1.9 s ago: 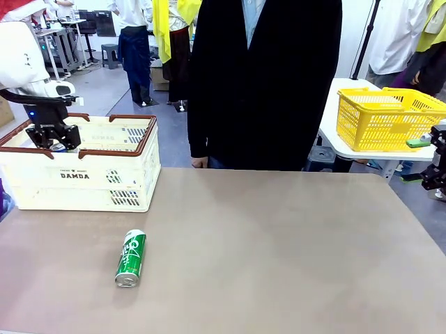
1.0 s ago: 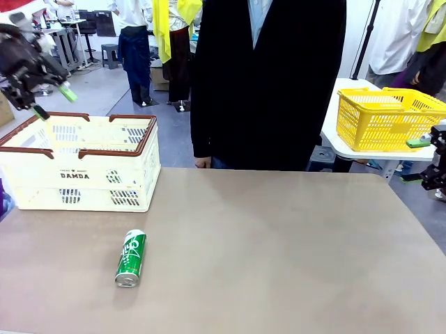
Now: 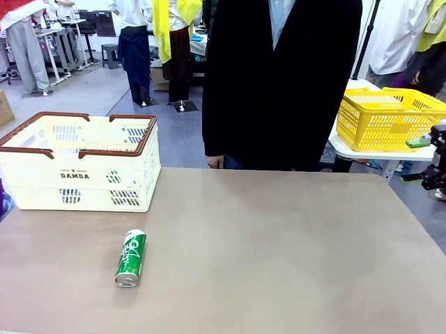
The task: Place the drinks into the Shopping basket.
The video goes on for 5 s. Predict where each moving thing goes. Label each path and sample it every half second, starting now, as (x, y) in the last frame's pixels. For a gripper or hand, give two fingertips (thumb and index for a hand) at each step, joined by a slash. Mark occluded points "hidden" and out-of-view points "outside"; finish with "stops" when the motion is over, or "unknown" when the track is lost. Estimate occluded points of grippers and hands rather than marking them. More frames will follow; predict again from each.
hand on the left: (221, 169)/(215, 172) (216, 170)/(210, 173) (212, 171)/(206, 174) (200, 173)/(194, 177) (189, 176)/(183, 180) outside (201, 178)/(196, 182) (210, 176)/(205, 179) (216, 175)/(211, 178) (221, 176)/(215, 179) (222, 177)/(216, 180)
hand on the right: outside outside outside outside outside outside (282, 177)/(287, 181) (288, 177)/(293, 180) (294, 178)/(300, 182) (299, 180)/(304, 183) (300, 180)/(306, 184)
robot's left gripper: outside outside (19, 113)/(10, 144) (114, 190)/(82, 188) (130, 198)/(95, 193) (132, 223)/(91, 224) (145, 239)/(105, 238) (148, 262)/(110, 260) (148, 272)/(111, 267) (152, 268)/(118, 262) (146, 265)/(125, 261)

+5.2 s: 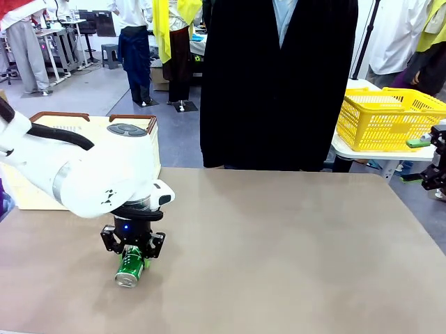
green soda can: (133, 259) (135, 231) (86, 126) (91, 128) (96, 129) (95, 113) (106, 130) (110, 150) (112, 164) (114, 179) (114, 181)
hand on the left: (222, 177)/(217, 180) (222, 177)/(216, 180) (215, 176)/(210, 180) (208, 176)/(202, 180) (201, 177)/(195, 180) (199, 176)/(194, 180) (198, 175)/(192, 178) (194, 175)/(188, 179) stops
hand on the right: (300, 180)/(306, 184) (300, 180)/(305, 184) outside outside outside outside (275, 180)/(281, 183) (271, 179)/(276, 182) stops
robot's left gripper: (146, 265)/(125, 262) (150, 236)/(129, 232) (103, 133)/(80, 136) (111, 136)/(92, 139) (109, 134)/(89, 137) (108, 118)/(89, 122) (118, 136)/(100, 139) (120, 155)/(102, 158) (125, 157)/(103, 160) (129, 148)/(101, 152) (130, 112)/(106, 129)

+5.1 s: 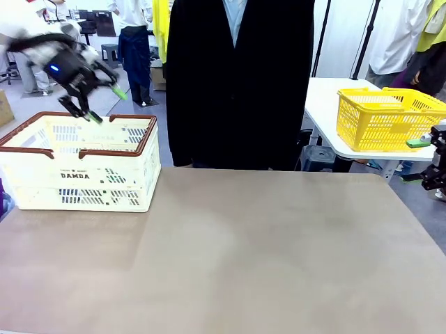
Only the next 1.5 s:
hand on the left: (191, 175)/(185, 179) (206, 175)/(200, 179) (217, 173)/(211, 176) (221, 170)/(215, 175)
hand on the right: (270, 179)/(275, 182) (283, 174)/(289, 178) (291, 173)/(297, 177) (295, 174)/(301, 178)
robot's left gripper: (121, 97)/(100, 120) (4, 80)/(19, 125) outside/(11, 135) outside/(12, 133)

